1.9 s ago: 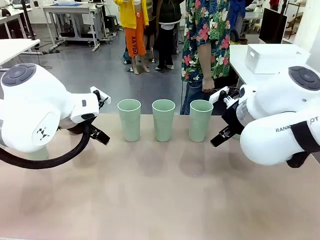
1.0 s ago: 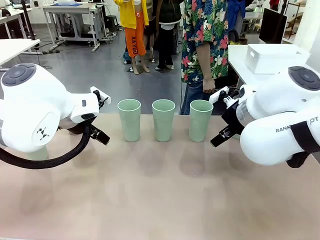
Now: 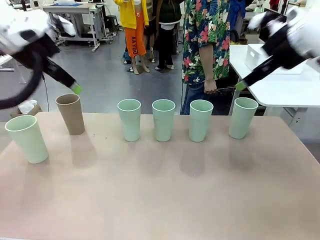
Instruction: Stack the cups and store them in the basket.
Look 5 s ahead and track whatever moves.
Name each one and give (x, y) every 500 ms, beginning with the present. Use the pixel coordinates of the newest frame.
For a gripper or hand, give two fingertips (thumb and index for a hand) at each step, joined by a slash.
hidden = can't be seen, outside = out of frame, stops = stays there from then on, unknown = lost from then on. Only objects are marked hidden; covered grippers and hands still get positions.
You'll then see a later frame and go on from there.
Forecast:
hand on the left: (216, 91)/(213, 93) (217, 91)/(213, 93) (217, 91)/(213, 93) (217, 91)/(213, 93) (217, 91)/(213, 93) (217, 91)/(213, 93) (212, 90)/(208, 91) (201, 90)/(198, 92) (174, 95)/(171, 97) (148, 100)/(144, 102) (136, 101)/(132, 103)
robot's left gripper: (80, 93)/(67, 83) (17, 78)/(17, 68) outside outside/(2, 76) stops
robot's right gripper: (252, 79)/(237, 88) (305, 70)/(302, 78) (315, 83)/(316, 91) (313, 86)/(316, 95) (314, 88)/(316, 97) stops

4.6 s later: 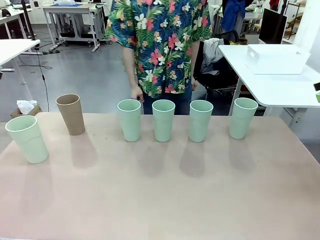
hand on the left: (142, 101)/(138, 103) (135, 101)/(131, 103) (127, 101)/(123, 103) (128, 100)/(124, 102) (134, 100)/(130, 102) (138, 100)/(133, 101) stops
hand on the right: (193, 89)/(194, 91) (190, 95)/(192, 97) (188, 101)/(190, 103) stops
robot's left gripper: outside/(1, 76) outside/(1, 76) outside/(1, 76) outside/(1, 76) outside/(1, 76) outside outside outside outside/(1, 109) outside/(1, 116) outside/(4, 118)
robot's right gripper: (314, 89)/(317, 98) (315, 89)/(317, 98) (315, 89)/(317, 98) (315, 89)/(317, 98) (315, 89)/(317, 98) (307, 86)/(309, 93) (274, 93)/(278, 100) (274, 103)/(280, 110) (268, 109)/(274, 115) (267, 110)/(272, 116) (262, 110)/(267, 116)

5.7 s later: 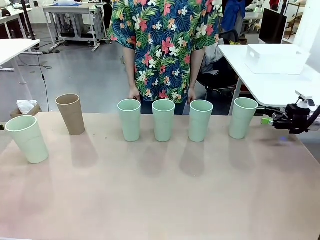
robot's left gripper: outside/(3, 128) outside/(11, 128) (3, 145)/(15, 130) (9, 147)/(20, 132) (11, 146)/(22, 131) (16, 146)/(27, 132) (18, 146)/(29, 132) (22, 148)/(33, 133) (25, 149)/(36, 135) (27, 150)/(39, 136) (31, 150)/(42, 136)
robot's right gripper: (255, 112)/(261, 121) (254, 112)/(259, 121) (249, 114)/(253, 123) (247, 115)/(250, 123) (245, 114)/(249, 122) (245, 115)/(249, 123) (245, 115)/(249, 123) (244, 115)/(248, 123) (239, 116)/(244, 124) (234, 118)/(239, 126) (234, 118)/(239, 126)

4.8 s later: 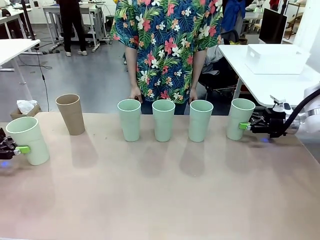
green cup: (29, 140) (30, 140) (31, 140) (32, 139) (31, 132) (30, 126) (36, 115) (62, 121) (78, 130) (81, 132) (81, 133)
green cup: (239, 119) (239, 119) (239, 119) (238, 119) (244, 113) (249, 107) (260, 111) (261, 127) (262, 129) stops
robot's left gripper: (30, 150)/(41, 136) (32, 150)/(44, 136) (35, 149)/(45, 137) (41, 145)/(45, 139) (36, 148)/(45, 136) (34, 138)/(43, 125) (42, 124)/(51, 111) (64, 129)/(73, 114) (85, 143)/(96, 127) stops
robot's right gripper: (234, 118)/(239, 126) (234, 118)/(239, 125) (232, 119)/(235, 124) (232, 120)/(234, 123) (233, 119)/(238, 125) (240, 106)/(244, 115) (252, 107)/(257, 117) (251, 126)/(258, 140) (251, 126)/(259, 140) (252, 126)/(262, 141) (252, 127)/(262, 141)

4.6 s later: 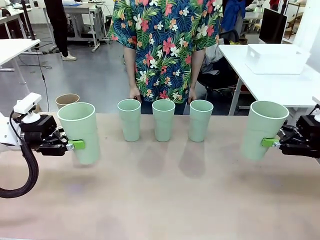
green cup: (130, 119) (130, 119) (130, 119) (130, 119) (130, 119) (130, 119) (125, 107) (97, 60) (71, 75) (76, 110) (77, 118)
green cup: (199, 120) (199, 120) (199, 120) (199, 120) (199, 120) (199, 120) (208, 108) (248, 64) (275, 89) (270, 111) (269, 116)
hand on the left: (140, 101)/(135, 102) (140, 101)/(135, 102) (140, 101)/(135, 102) (141, 101)/(136, 102) (138, 100)/(128, 102) (136, 99)/(117, 106) (135, 89)/(111, 92) (113, 43)/(73, 17) (92, 58)/(46, 26) (94, 93)/(48, 87) (83, 80)/(50, 85)
hand on the right: (188, 104)/(191, 105) (188, 104)/(191, 105) (188, 104)/(191, 105) (189, 104)/(192, 105) (195, 102)/(202, 107) (199, 100)/(215, 108) (200, 88)/(224, 88) (233, 46)/(278, 17) (256, 70)/(305, 38) (251, 94)/(300, 74) (227, 79)/(275, 77)

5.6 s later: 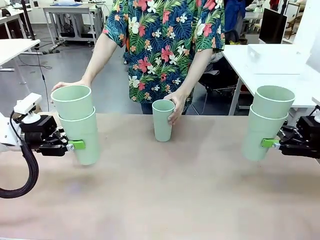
brown cup: hidden hidden (63, 75) (62, 23) (67, 64) (72, 99) (73, 102) stops
green cup: (163, 119) (163, 119) (199, 62) (274, 38) (275, 72) (276, 99) stops
hand on the left: (83, 100)/(53, 94) (82, 100)/(54, 95) (78, 68)/(44, 46) (85, 18)/(37, 0) (88, 52)/(38, 30) (91, 72)/(47, 55) (109, 70)/(97, 77) (137, 101)/(133, 103) (136, 102)/(132, 104) (133, 103)/(130, 105) (131, 104)/(127, 106)
hand on the right: (165, 98)/(170, 119) (165, 98)/(170, 119) (205, 39)/(230, 33) (253, 23)/(303, 5) (254, 57)/(307, 37) (253, 81)/(301, 63) (228, 84)/(245, 79) (194, 104)/(197, 105) (189, 101)/(191, 102) stops

